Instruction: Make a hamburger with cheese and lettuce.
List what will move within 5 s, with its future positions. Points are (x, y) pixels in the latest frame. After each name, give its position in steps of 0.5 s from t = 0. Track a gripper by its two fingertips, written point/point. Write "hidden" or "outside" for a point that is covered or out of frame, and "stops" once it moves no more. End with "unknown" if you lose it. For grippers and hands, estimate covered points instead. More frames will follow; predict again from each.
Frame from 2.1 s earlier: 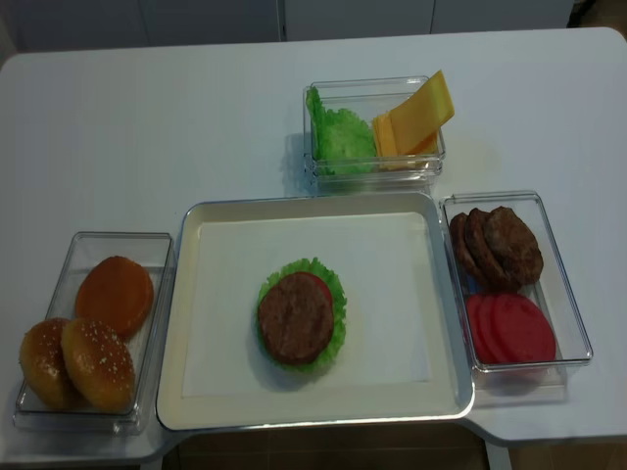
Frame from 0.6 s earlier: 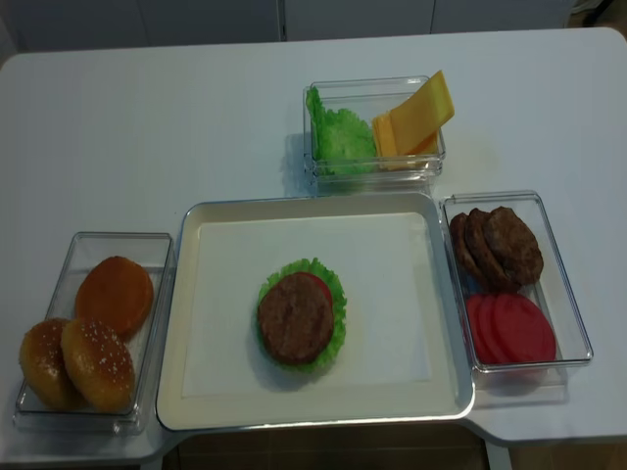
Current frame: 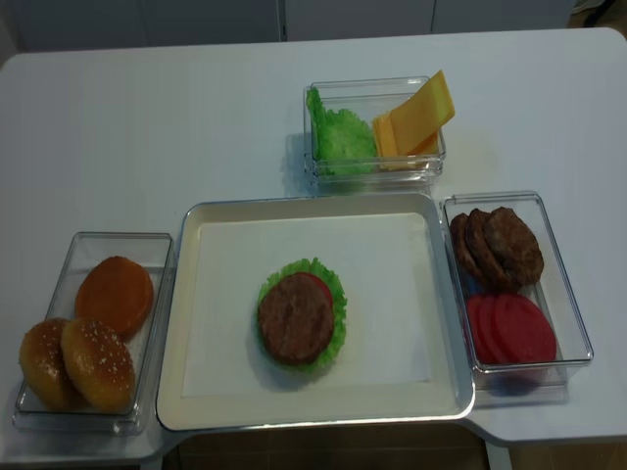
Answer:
yellow cheese slice: (420, 114) (420, 114) (420, 114) (421, 114) (421, 114) (420, 116) (419, 117) (425, 108) (424, 94) (385, 132) (315, 222)
black robot gripper: outside outside (463, 90)/(485, 101) (449, 84)/(472, 97) (434, 77)/(460, 94) (432, 82)/(450, 94) (431, 88)/(442, 95) (433, 78)/(438, 82) (423, 59)/(428, 63) (380, 94)/(385, 99) (303, 184)/(308, 190)

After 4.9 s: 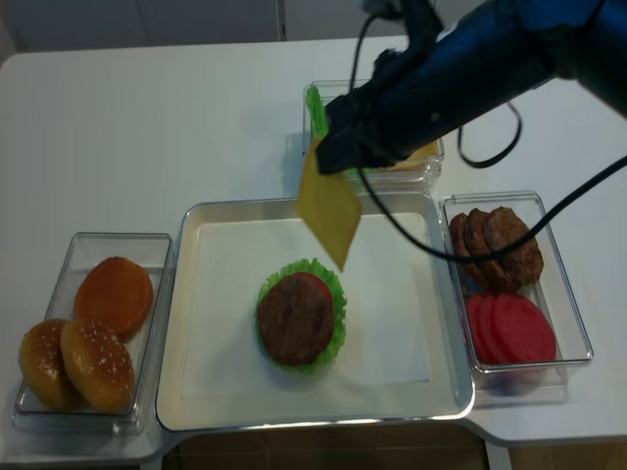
yellow cheese slice: (328, 205) (277, 276) (278, 313) (288, 322) (292, 321) (296, 320) (295, 319) (295, 317) (294, 319) (290, 323) (292, 324)
black robot gripper: (317, 166)/(322, 172) (260, 238)/(266, 244) (263, 280)/(269, 286) (282, 288)/(287, 293) (287, 279)/(293, 284) (288, 275)/(294, 279) (288, 275)/(294, 278) (289, 274)/(294, 278) (288, 276)/(293, 281) (281, 281)/(287, 286) (288, 281)/(293, 285)

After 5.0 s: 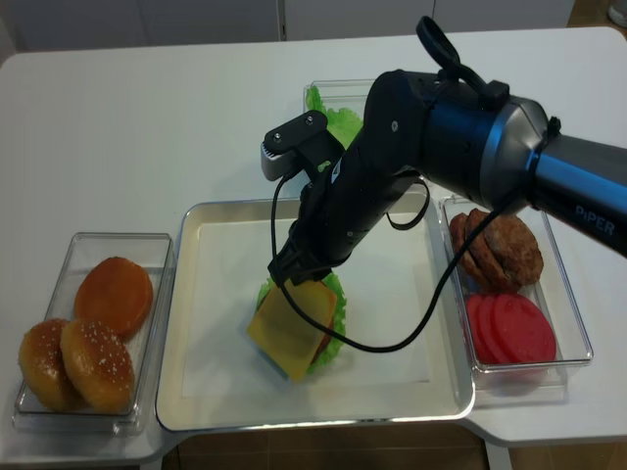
black robot gripper: (288, 281)/(294, 285) (292, 279)/(298, 283) (293, 280)/(305, 283) (293, 280)/(311, 282) (317, 280)/(339, 283) (411, 277)/(431, 285) (506, 274)/(523, 288) (595, 329)/(609, 345) outside outside outside

